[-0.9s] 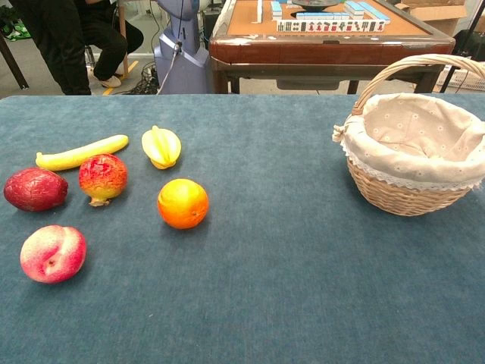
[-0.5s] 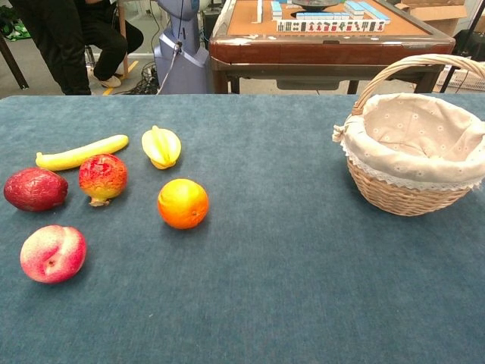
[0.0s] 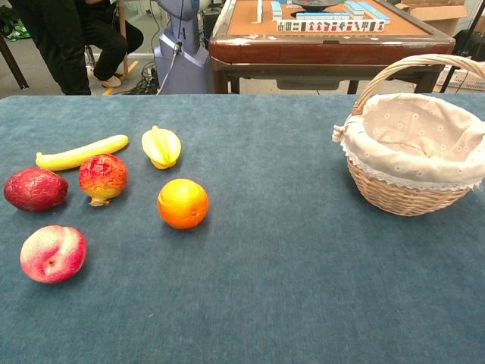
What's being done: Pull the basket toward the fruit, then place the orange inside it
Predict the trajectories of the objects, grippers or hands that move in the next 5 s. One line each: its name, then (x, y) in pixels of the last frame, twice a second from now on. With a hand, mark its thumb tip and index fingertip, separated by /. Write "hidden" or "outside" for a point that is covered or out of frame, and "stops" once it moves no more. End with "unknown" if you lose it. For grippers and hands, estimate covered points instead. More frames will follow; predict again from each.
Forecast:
wicker basket with cloth lining: (416, 144) (416, 144) (415, 147) (385, 131) (330, 113) (265, 108) (246, 120) (238, 124) stops
left robot hand: outside outside outside outside outside outside outside outside outside (36, 178)/(78, 116) (107, 214)/(170, 153)
right robot hand: outside (460, 104)/(430, 31) (419, 99)/(407, 84) (378, 62)/(381, 70) (317, 32)/(328, 56) (251, 35)/(253, 43) (236, 63)/(231, 28) (265, 61)/(266, 8) (305, 43)/(307, 0) outside outside

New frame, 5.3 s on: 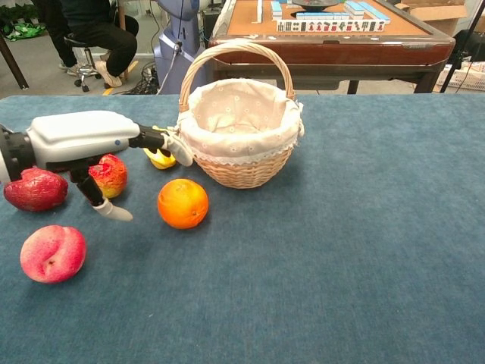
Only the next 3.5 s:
orange: (183, 203) (183, 203) (179, 206) (168, 176) (152, 121) (201, 102) (223, 123) (250, 134)
left robot hand: (131, 218)/(189, 163) (147, 228)/(202, 177) (157, 230)/(202, 186) (153, 199)/(189, 154) (139, 147)/(171, 96) (190, 129)/(218, 77) (189, 118)/(218, 57) (100, 123)/(135, 56)

